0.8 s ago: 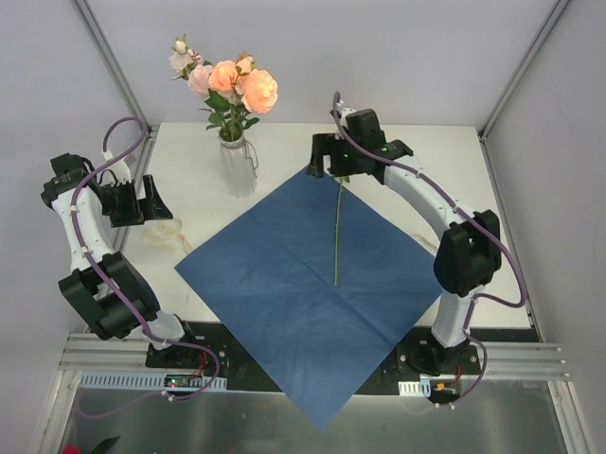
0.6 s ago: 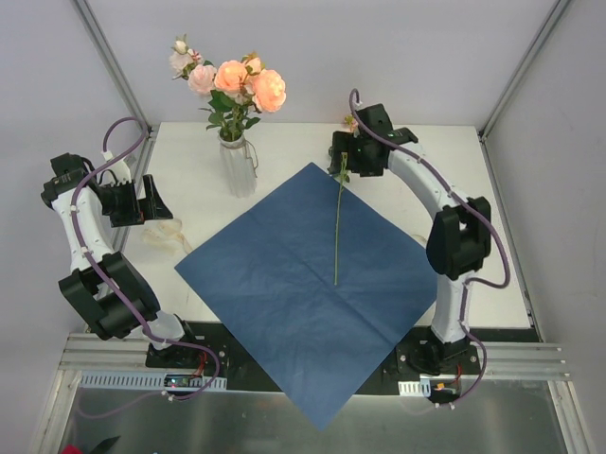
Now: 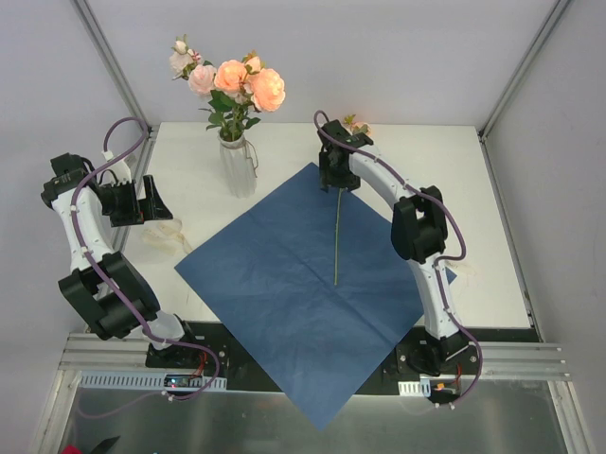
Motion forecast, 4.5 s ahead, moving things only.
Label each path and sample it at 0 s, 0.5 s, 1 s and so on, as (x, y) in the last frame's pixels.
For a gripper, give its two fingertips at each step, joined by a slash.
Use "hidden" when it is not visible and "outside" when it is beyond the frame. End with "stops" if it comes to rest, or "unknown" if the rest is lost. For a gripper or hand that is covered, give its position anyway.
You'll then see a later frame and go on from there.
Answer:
long-stemmed peach rose spray: (342, 182) (342, 182) (340, 182) (294, 132) (248, 81) (176, 72) (171, 60) (189, 59) (222, 98) (194, 97)
peach rose spray with leaves: (243, 104) (243, 104) (243, 104) (243, 104) (243, 104) (243, 104) (245, 103) (255, 97) (263, 94) (266, 95)
robot's right gripper: (330, 191)/(349, 190) (332, 197)/(344, 196) (337, 197)/(340, 197) (340, 171)/(341, 171) (290, 84)/(290, 84) (191, 106)/(192, 106) (191, 88)/(191, 88) (204, 88)/(204, 88) (217, 125)/(230, 116) (228, 150)/(254, 132)

